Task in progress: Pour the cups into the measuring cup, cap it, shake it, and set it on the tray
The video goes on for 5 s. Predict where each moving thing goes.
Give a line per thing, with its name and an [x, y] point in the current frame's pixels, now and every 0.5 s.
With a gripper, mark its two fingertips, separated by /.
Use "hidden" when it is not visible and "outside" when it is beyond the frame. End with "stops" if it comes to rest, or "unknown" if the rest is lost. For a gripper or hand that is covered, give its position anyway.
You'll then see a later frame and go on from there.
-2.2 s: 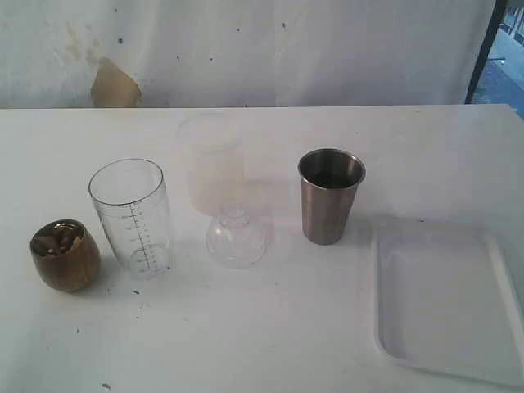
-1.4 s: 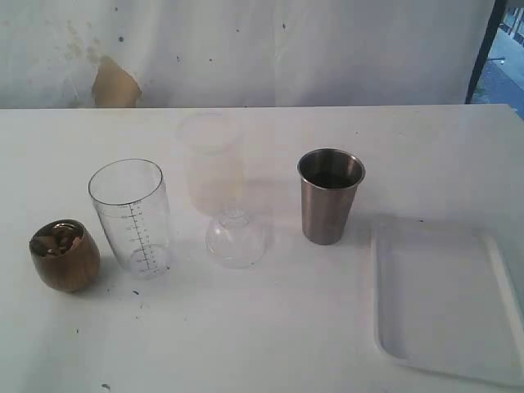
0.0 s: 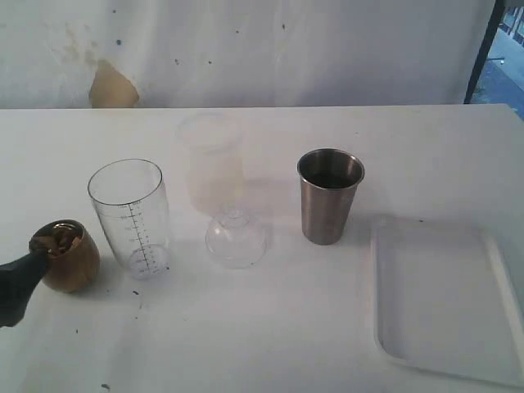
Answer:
brown wooden cup: [65, 255] [65, 255] [65, 255] [64, 252] [62, 246] [61, 241] [62, 237] [64, 233] [59, 174] [59, 125] [80, 115]
brown and gold pieces: [57, 242] [57, 242] [57, 242] [55, 240] [53, 235] [53, 229] [56, 224] [58, 219] [53, 163] [54, 115] [73, 106]
robot's left gripper: outside/[42, 256] [13, 268]/[78, 280] [35, 263]/[95, 272] [47, 247]/[103, 256] [40, 228]/[98, 238] [45, 236]/[102, 249] [53, 233]/[106, 244] [62, 234]/[102, 243] [48, 191]/[91, 197] [62, 121]/[103, 138] [89, 112]/[124, 139]

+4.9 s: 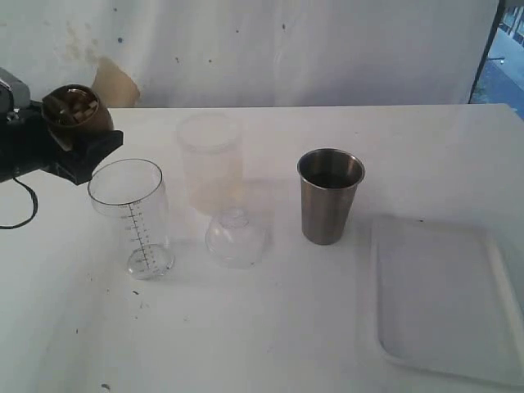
brown wooden cup: [78, 117] [87, 107] [87, 98] [92, 98] [98, 101] [104, 103] [107, 106] [109, 108] [111, 112] [111, 112] [108, 103]
brown and gold pieces: [71, 108] [79, 99] [82, 89] [88, 91] [94, 97] [100, 103] [103, 107] [105, 113] [111, 124] [111, 126] [110, 118]
robot's left gripper: [86, 112]/[122, 136] [99, 100]/[131, 129] [99, 89]/[131, 120] [105, 86]/[132, 125] [116, 77]/[137, 129] [122, 75]/[141, 131] [125, 72]/[141, 132] [129, 69]/[143, 131] [135, 73]/[146, 137] [135, 73]/[144, 135] [130, 62]/[143, 124]

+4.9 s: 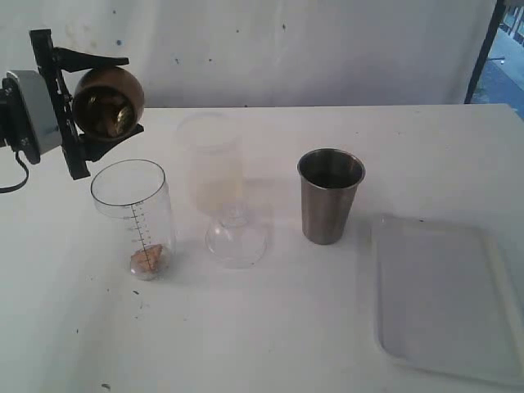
brown wooden cup: [108, 103] [108, 103] [110, 109] [112, 114] [112, 119] [113, 126] [113, 128] [114, 124] [131, 127] [128, 124] [124, 120]
brown and gold pieces: [110, 118] [110, 118] [112, 128] [117, 146] [132, 203] [138, 225] [145, 250] [147, 255] stops
robot's left gripper: [130, 62]/[143, 125] [130, 62]/[143, 124] [133, 66]/[142, 127] [138, 73]/[143, 133] [139, 74]/[143, 133] [142, 80]/[142, 135] [141, 87]/[140, 134] [141, 84]/[138, 128] [160, 87]/[157, 131] [154, 90]/[148, 124] [152, 84]/[147, 120]

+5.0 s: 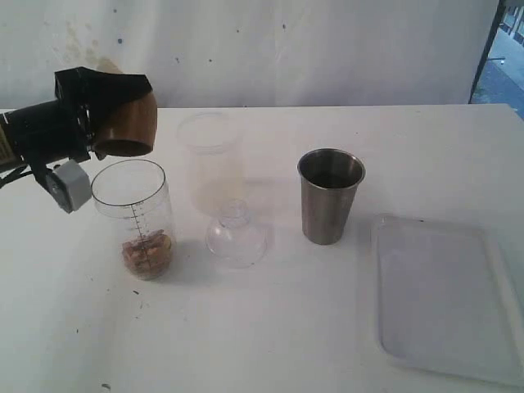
brown wooden cup: [124, 120] [99, 75] [56, 64] [97, 99] [107, 105] [110, 96] [107, 84] [79, 88] [8, 99] hidden hidden
robot's left gripper: [152, 84]/[147, 120] [107, 30]/[136, 90] [50, 49]/[100, 74] [95, 72]/[133, 115] [115, 63]/[139, 117] [119, 44]/[139, 101] [119, 46]/[149, 105] [88, 50]/[120, 107] [7, 61]/[48, 112] outside/[2, 128] outside/[19, 147]

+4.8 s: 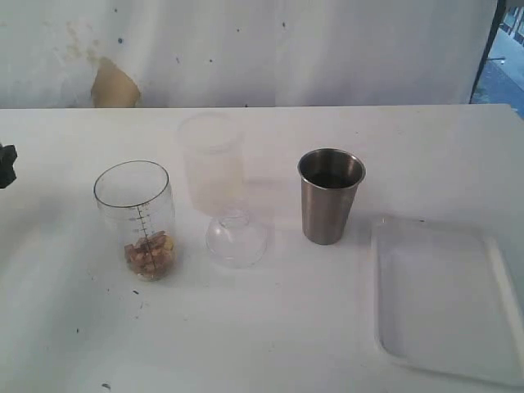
brown wooden cup: hidden [0, 157] [20, 167] [29, 179] [40, 180] [42, 177] stops
robot's left gripper: outside/[13, 147] outside/[25, 149] outside/[30, 145] outside/[32, 138] outside/[42, 141] outside/[43, 141] outside/[41, 129] [15, 46]/[16, 46] outside outside outside

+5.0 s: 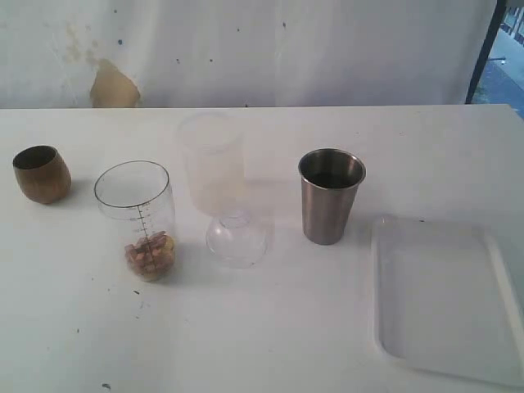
robot's right gripper: outside outside outside outside outside outside outside outside outside outside [389, 201]/[452, 169]

